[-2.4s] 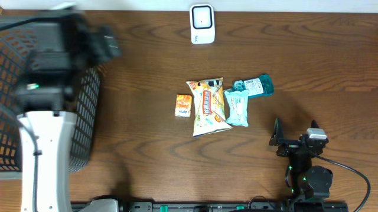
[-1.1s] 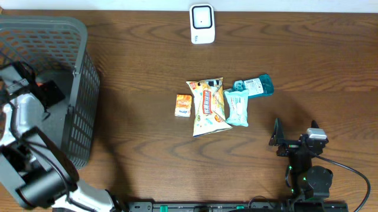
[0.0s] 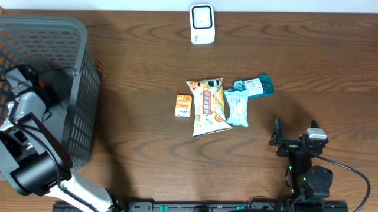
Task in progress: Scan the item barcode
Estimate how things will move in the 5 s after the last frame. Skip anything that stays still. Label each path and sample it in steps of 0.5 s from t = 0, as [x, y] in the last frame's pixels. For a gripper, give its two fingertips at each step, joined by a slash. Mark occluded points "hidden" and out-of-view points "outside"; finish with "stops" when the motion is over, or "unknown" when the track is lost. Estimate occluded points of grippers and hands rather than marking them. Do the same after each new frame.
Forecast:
red snack bar: [45, 104] [46, 105] [34, 89] [29, 55] [124, 59] [203, 77] [196, 91] [204, 100] [210, 105] stops
robot's left gripper: [36, 105]/[51, 98] [48, 103]/[49, 102] [27, 85]/[28, 84] [29, 44]/[30, 43] [150, 50]/[151, 51] [209, 77]/[209, 78] [201, 90]/[202, 90] [209, 101]/[210, 101] [197, 98]/[224, 100] [158, 21]/[199, 31] outside/[141, 9]

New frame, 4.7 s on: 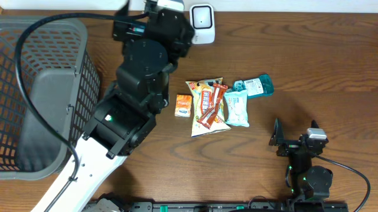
robot's left gripper: [130, 0]/[176, 12] [67, 2]/[117, 12] [16, 52]/[80, 55] [18, 96]/[84, 101] [33, 152]/[104, 166] [42, 205]/outside outside outside [31, 156]/[91, 161] [70, 124]/[113, 126] [87, 125]/[124, 125]
robot's right gripper: [278, 119]/[310, 121] [278, 119]/[310, 121] [278, 119]/[310, 121] [274, 119]/[304, 120] [252, 131]/[263, 128] [240, 147]/[248, 137] [244, 147]/[257, 137] [256, 120]/[278, 120] [242, 110]/[267, 111] [227, 107]/[251, 107] [220, 104]/[243, 105]

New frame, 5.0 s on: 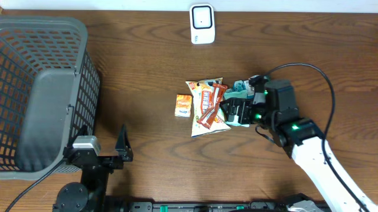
red snack bar: [212, 107] [212, 107] [212, 107] [213, 115] [212, 124] [209, 121] [207, 111] [221, 113] [216, 117] stops
robot's left gripper: [87, 125]/[124, 125] [93, 130]/[127, 129] [97, 140]/[130, 140] [100, 151]/[132, 150] [101, 154]/[133, 153] stops
robot's right gripper: [220, 104]/[243, 105] [212, 104]/[227, 109] [210, 104]/[218, 109] [207, 111]/[207, 111] [209, 128]/[209, 128] [207, 128]/[207, 128] [205, 113]/[205, 113] [213, 115]/[215, 116] [208, 108]/[220, 113] [215, 101]/[227, 107] [212, 106]/[215, 107]

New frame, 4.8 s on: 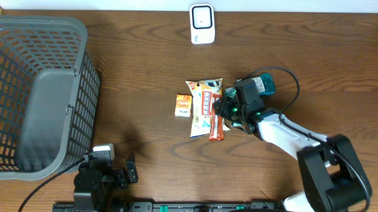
red snack bar: [216, 117] [217, 118] [233, 119] [249, 119] [259, 119] hidden hidden hidden [200, 9] [199, 4] [197, 12]
robot's right gripper: [213, 105]/[222, 109] [215, 107]/[215, 107] [232, 97]/[232, 97] [262, 99]/[262, 99] [258, 101]/[258, 101] [254, 80]/[254, 80] [242, 9]/[242, 9] outside outside outside outside

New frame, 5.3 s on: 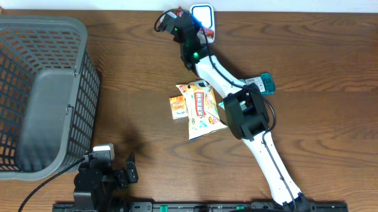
red snack bar: [193, 25] [242, 28] [326, 61] [369, 109] [375, 133] stops
robot's right gripper: [186, 16]/[186, 16] [235, 4]/[235, 4] [348, 52]/[348, 52] outside outside [296, 46]/[318, 61] [227, 80]/[257, 71] [219, 107]/[240, 97] [226, 112]/[240, 104] [234, 114]/[242, 108] [245, 116]/[245, 116]

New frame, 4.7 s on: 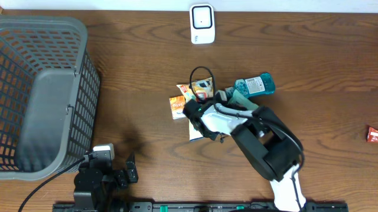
pale teal wipes pack: [239, 107] [229, 115] [215, 114] [204, 111] [216, 105] [224, 104] [220, 106] [219, 107] [213, 73] [204, 31] [197, 6]
robot's right gripper: [244, 115]/[246, 113] [230, 119]/[230, 119] [210, 118]/[210, 118] [202, 117]/[202, 117] [209, 108]/[209, 108] [226, 106]/[226, 106] [209, 121]/[209, 121] [216, 116]/[216, 116] [208, 80]/[208, 80] [202, 34]/[202, 34] [199, 11]/[199, 11]

